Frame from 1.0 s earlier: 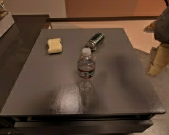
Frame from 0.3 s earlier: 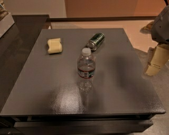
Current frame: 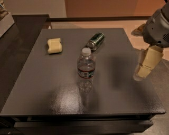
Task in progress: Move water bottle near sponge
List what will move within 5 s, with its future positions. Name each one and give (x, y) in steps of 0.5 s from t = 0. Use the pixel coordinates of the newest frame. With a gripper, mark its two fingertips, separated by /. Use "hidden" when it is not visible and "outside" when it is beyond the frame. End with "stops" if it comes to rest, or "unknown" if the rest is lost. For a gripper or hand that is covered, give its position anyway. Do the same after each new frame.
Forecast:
clear plastic water bottle: (86, 70) (86, 70) (86, 70) (86, 70) (86, 70) (86, 70) (85, 68) (82, 59) (78, 50) (71, 46) (66, 44)
robot gripper with tan fingers: (137, 79)/(131, 33) (123, 84)/(117, 38) (110, 86)/(106, 42) (99, 87)/(98, 45) (90, 87)/(91, 49) (83, 78)/(87, 55) (79, 72)/(84, 55) (75, 62)/(81, 46) (72, 52)/(77, 38) (64, 46)/(70, 34) (59, 43)/(64, 31)

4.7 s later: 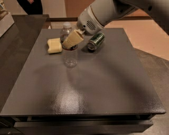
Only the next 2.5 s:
clear plastic water bottle: (69, 45) (64, 43) (61, 43) (59, 43) (58, 44) (57, 45)
robot gripper with tan fingers: (62, 45)/(67, 32) (58, 43)/(63, 31) (55, 42)/(60, 30) (52, 42)/(58, 30) (51, 44)/(56, 32) (50, 45)/(55, 33)

